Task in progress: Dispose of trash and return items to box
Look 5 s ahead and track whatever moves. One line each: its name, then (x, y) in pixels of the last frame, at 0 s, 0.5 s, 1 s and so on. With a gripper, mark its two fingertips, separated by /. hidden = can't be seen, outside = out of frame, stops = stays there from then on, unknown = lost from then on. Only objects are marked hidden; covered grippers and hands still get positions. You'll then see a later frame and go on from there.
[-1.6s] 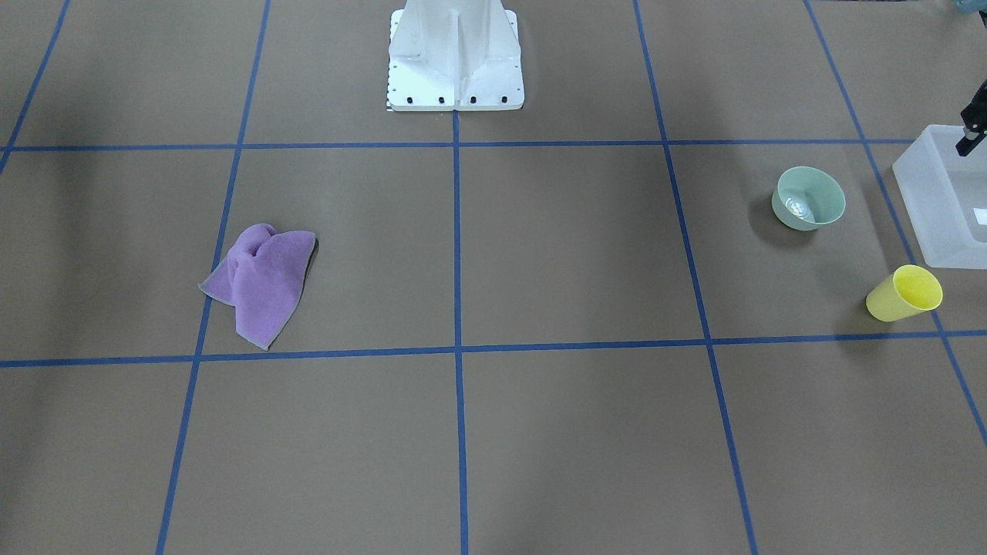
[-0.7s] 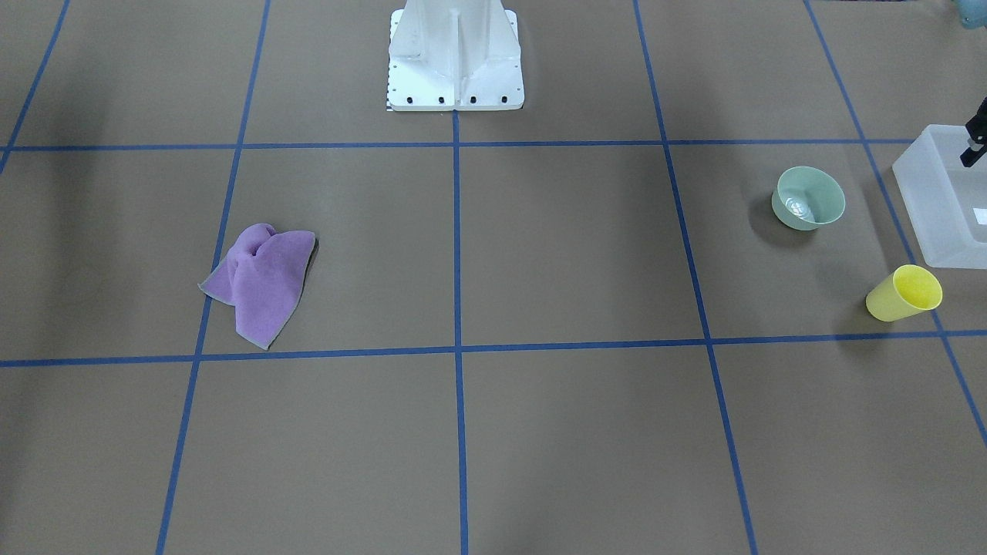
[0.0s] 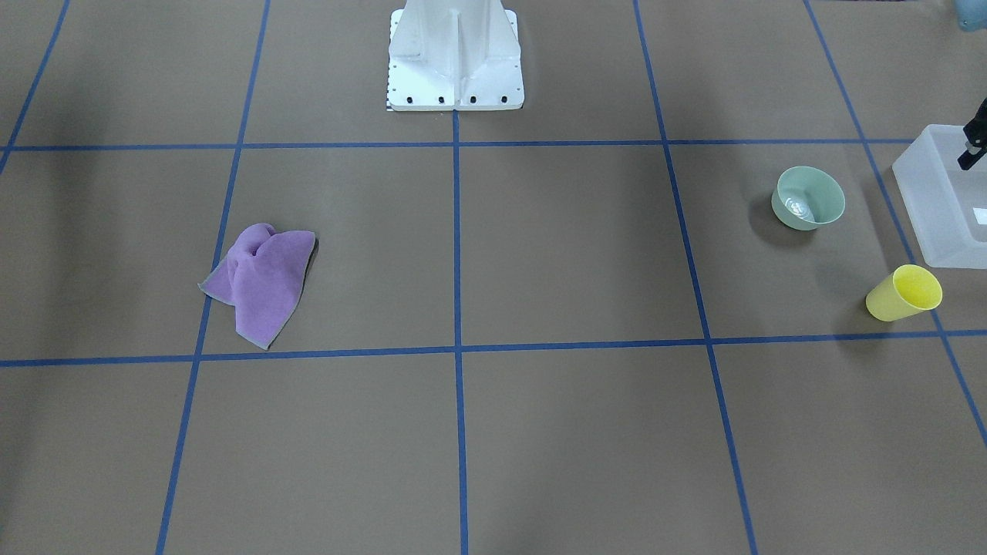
robot's left gripper: outside/(966, 168) outside/(967, 170) outside/(967, 172) outside/(967, 174) outside/(968, 175) outside/(969, 175) outside/(962, 181) (956, 200)/(901, 205) (920, 214)/(869, 215) (873, 211)/(826, 208) (856, 207)/(817, 204)
robot's right gripper: outside outside (57, 189)/outside (189, 218)/(129, 220) (282, 248)/(228, 251) (274, 260)/(248, 261) (193, 252)/(190, 252) outside outside outside outside

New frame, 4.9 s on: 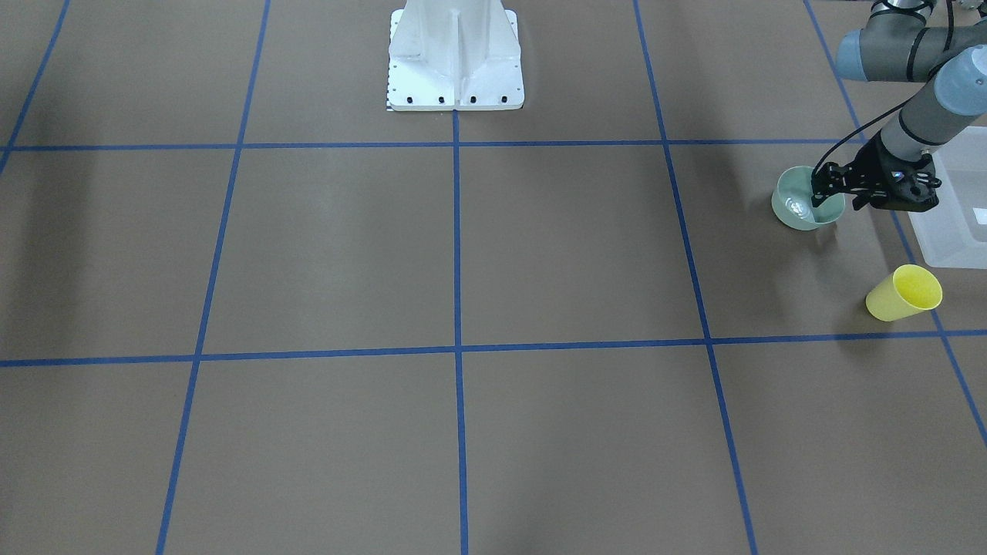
pale green bowl: (808, 199) (805, 194) (802, 189) (867, 187) (945, 185) hidden hidden hidden hidden hidden hidden
robot's left gripper: (857, 208)/(816, 205) (833, 207)/(830, 206) (829, 195)/(827, 195) (879, 193)/(877, 192) (982, 195)/(980, 194) outside outside outside outside outside outside/(969, 259)

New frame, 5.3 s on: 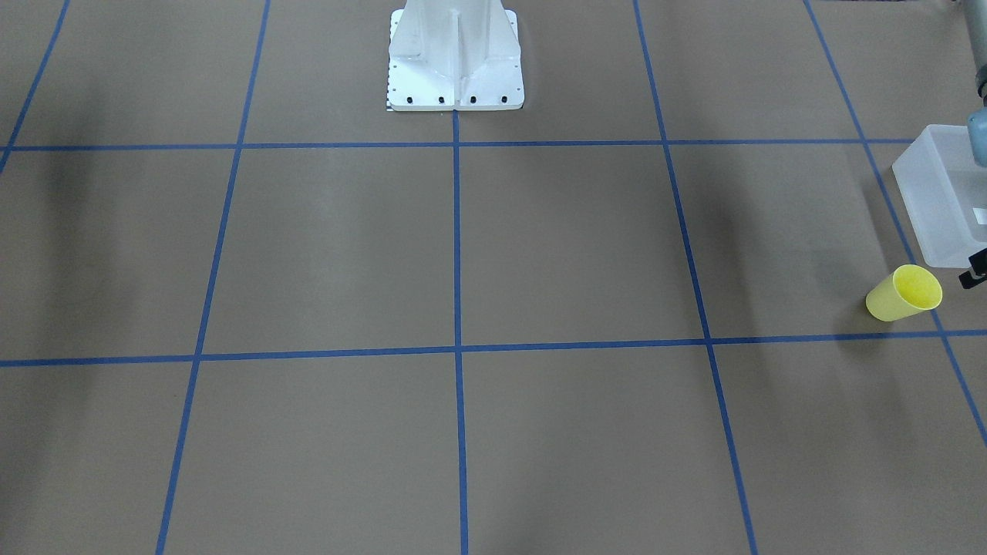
yellow cup: (904, 293) (904, 293) (904, 293) (903, 287) (902, 265) (908, 241) (962, 213) (984, 202) stops
robot's left gripper: outside/(964, 285) (980, 299)/(926, 297) (974, 299)/(922, 296) (950, 302)/(922, 301) (907, 292)/(906, 292) (935, 243)/(933, 243) outside outside outside outside outside

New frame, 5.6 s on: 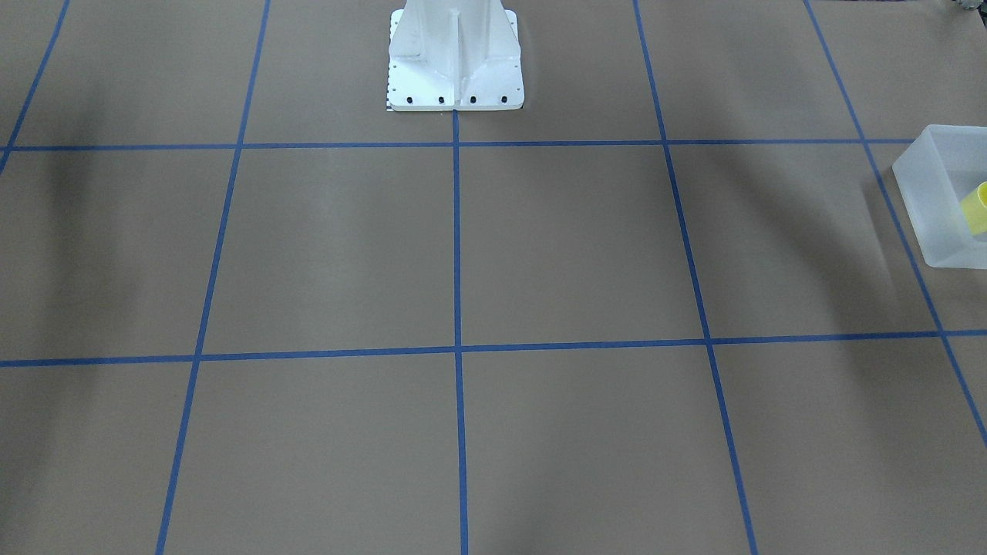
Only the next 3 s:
robot's left gripper: outside outside outside outside/(985, 153) stops

